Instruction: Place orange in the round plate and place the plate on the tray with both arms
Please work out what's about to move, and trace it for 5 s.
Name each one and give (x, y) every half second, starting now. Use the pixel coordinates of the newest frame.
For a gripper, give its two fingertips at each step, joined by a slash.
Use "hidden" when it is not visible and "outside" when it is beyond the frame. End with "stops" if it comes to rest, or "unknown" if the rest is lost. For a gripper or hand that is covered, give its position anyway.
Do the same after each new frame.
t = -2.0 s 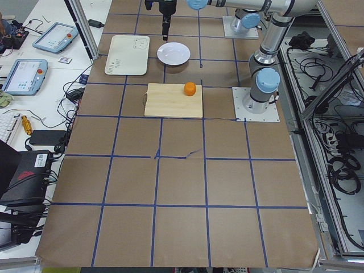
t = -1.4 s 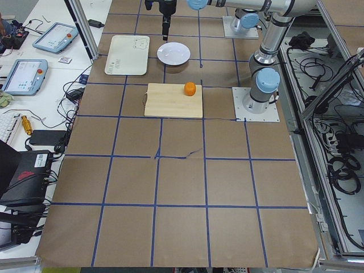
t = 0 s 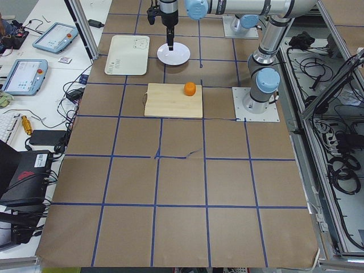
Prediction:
orange: (190, 89) (190, 89) (190, 89) (185, 84) (178, 77) (170, 59) (172, 53) stops
right gripper: (171, 51)/(171, 47) (186, 76)/(187, 72) (190, 91)/(192, 85) (185, 90)/(187, 83) (178, 83)/(180, 76) (174, 64)/(173, 57) (173, 58)/(173, 51) (170, 53)/(170, 47) (165, 48)/(166, 44) (164, 45)/(166, 42) (166, 43)/(167, 40)

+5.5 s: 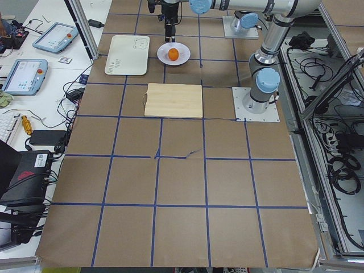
orange: (173, 54) (173, 54) (173, 54) (173, 54) (169, 53) (164, 51) (155, 50) (142, 49) (128, 48) stops
white round plate: (173, 53) (173, 53) (173, 53) (173, 53) (169, 52) (165, 50) (157, 49) (143, 48) (130, 47) stops
left gripper: (173, 42)/(173, 38) (174, 46)/(175, 41) (174, 47)/(175, 43) (173, 47)/(174, 44) (170, 46)/(170, 43) (166, 44)/(167, 42) (159, 44)/(160, 41) (146, 43)/(147, 41) (133, 42)/(134, 40) (132, 38)/(136, 37) outside

